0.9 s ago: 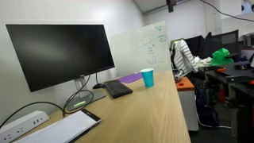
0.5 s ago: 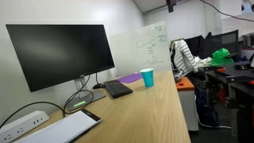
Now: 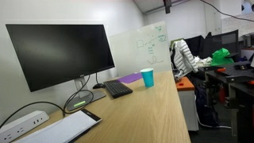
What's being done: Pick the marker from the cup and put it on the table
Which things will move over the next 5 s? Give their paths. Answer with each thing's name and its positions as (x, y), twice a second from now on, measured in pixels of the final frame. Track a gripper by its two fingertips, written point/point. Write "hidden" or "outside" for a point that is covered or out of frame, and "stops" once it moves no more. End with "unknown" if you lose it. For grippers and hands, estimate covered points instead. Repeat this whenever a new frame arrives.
yellow marker: hidden hidden hidden hidden hidden hidden hidden hidden hidden (147, 75) (146, 70)
gripper: (167, 13)/(169, 7) (156, 30)/(152, 28) (155, 50)/(150, 51) (153, 53)/(148, 54) (154, 57)/(149, 58) (152, 65)/(148, 67) (149, 68)/(146, 70) (147, 71)/(144, 74) (150, 74)/(147, 76) (149, 73)/(147, 74) (148, 67)/(146, 67)

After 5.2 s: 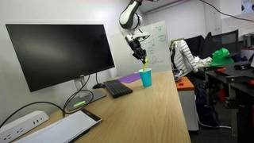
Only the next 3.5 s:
yellow marker: (145, 66) (153, 67) (161, 68) (165, 79) (158, 93) (155, 99) stops
gripper: (146, 63)/(145, 64) (145, 59)/(143, 60) (160, 60)/(157, 61) (167, 80)/(164, 82) (159, 93)/(155, 94) (158, 95)/(147, 99) (155, 76)/(138, 84) (160, 56)/(144, 65)

